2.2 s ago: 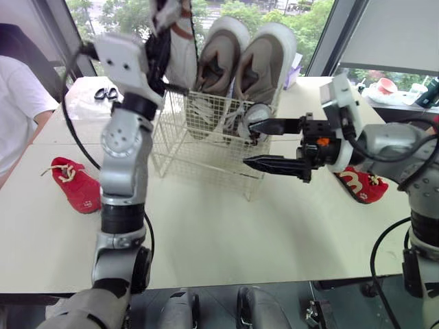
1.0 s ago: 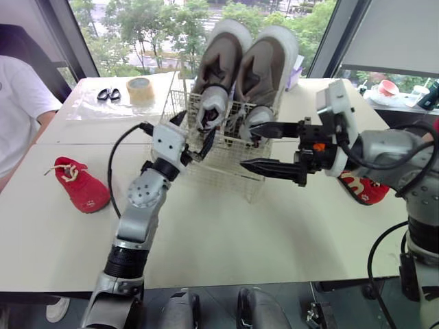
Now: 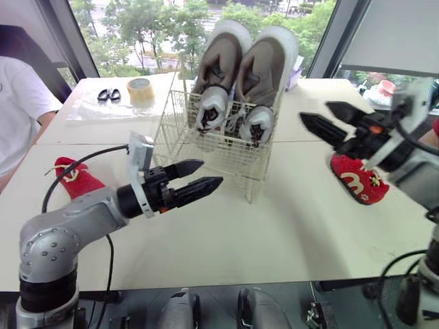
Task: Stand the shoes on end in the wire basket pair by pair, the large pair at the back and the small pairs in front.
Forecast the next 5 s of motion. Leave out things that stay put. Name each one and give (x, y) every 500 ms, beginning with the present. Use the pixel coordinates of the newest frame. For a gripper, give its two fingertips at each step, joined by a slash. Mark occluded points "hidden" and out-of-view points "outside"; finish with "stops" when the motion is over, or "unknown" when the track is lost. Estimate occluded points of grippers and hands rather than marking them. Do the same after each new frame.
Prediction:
small white sneaker: (210, 117) (208, 119) (207, 119) (207, 119) (206, 119) (201, 120) stops
small red shoe: (359, 179) (356, 177) (355, 176) (354, 175) (348, 171) (344, 143) (355, 24) (258, 36) (223, 57) (181, 21) (198, 8)
small red shoe: (81, 186) (81, 189) (81, 189) (81, 189) (79, 190) (73, 193) stops
left gripper: (204, 162)/(224, 179) (226, 181)/(242, 206) (220, 181)/(235, 207) (207, 176)/(221, 202) (194, 170)/(207, 197) (184, 150)/(195, 175) (148, 54)/(152, 74) (147, 28)/(154, 49) (170, 48)/(166, 58) (130, 18)/(136, 21) (148, 10)/(155, 22)
right gripper: (325, 103)/(299, 114) (394, 178)/(361, 183) (391, 195)/(360, 198) (371, 193)/(344, 196) (359, 173)/(331, 178) (350, 141)/(324, 145) (338, 24)/(306, 24) (273, 36)/(251, 60) (244, 45)/(218, 93) (297, 41)/(279, 60) (300, 16)/(284, 23)

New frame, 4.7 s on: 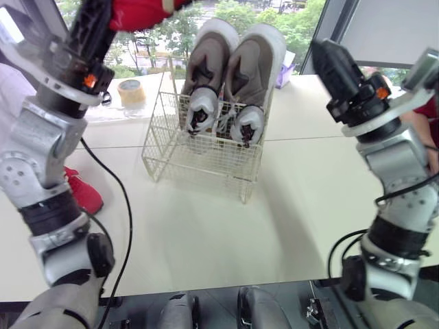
small red shoe: (161, 2) (223, 12) (234, 27) (240, 25) (252, 72) (266, 130) (255, 138) (249, 147) (246, 155) (243, 158) (242, 158)
left gripper: (107, 0)/(121, 2) (176, 16)/(178, 36) (189, 39)/(187, 55) (196, 57)/(195, 72) (187, 108)/(195, 124) (172, 168)/(192, 183) (174, 167)/(194, 181) (175, 167)/(194, 181) (163, 162)/(184, 175) (116, 141)/(133, 151) (69, 132)/(75, 139)
right gripper: (325, 39)/(312, 41) (283, 0)/(265, 10) (283, 0)/(272, 7) (292, 0)/(283, 6) (287, 47)/(281, 58) (278, 106)/(275, 123) (266, 113)/(265, 132) (259, 123)/(258, 142) (261, 121)/(257, 145) (265, 103)/(263, 144) (256, 114)/(265, 162)

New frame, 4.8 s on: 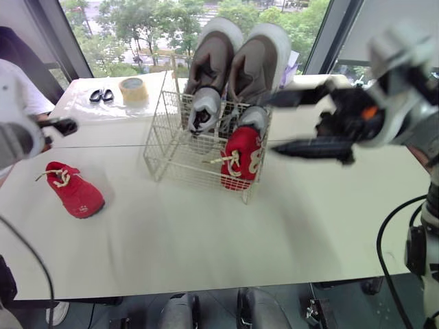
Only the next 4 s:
small red shoe: (75, 191) (76, 189) (83, 175) (117, 109) (156, 76) (162, 101) (171, 134) (171, 138) (172, 141)
left gripper: (71, 121)/(78, 127) (65, 149)/(72, 157) (66, 159)/(73, 168) (96, 95)/(102, 104) (132, 62)/(139, 70) (141, 87)/(150, 94) (154, 123)/(164, 129) (145, 169)/(160, 179) (137, 214)/(156, 229)
right gripper: (261, 100)/(269, 149) (249, 135)/(259, 183) (240, 161)/(251, 207) (245, 153)/(252, 196) (253, 137)/(257, 177) (265, 127)/(267, 167) (266, 125)/(265, 162) (275, 158)/(272, 188) (284, 191)/(278, 214)

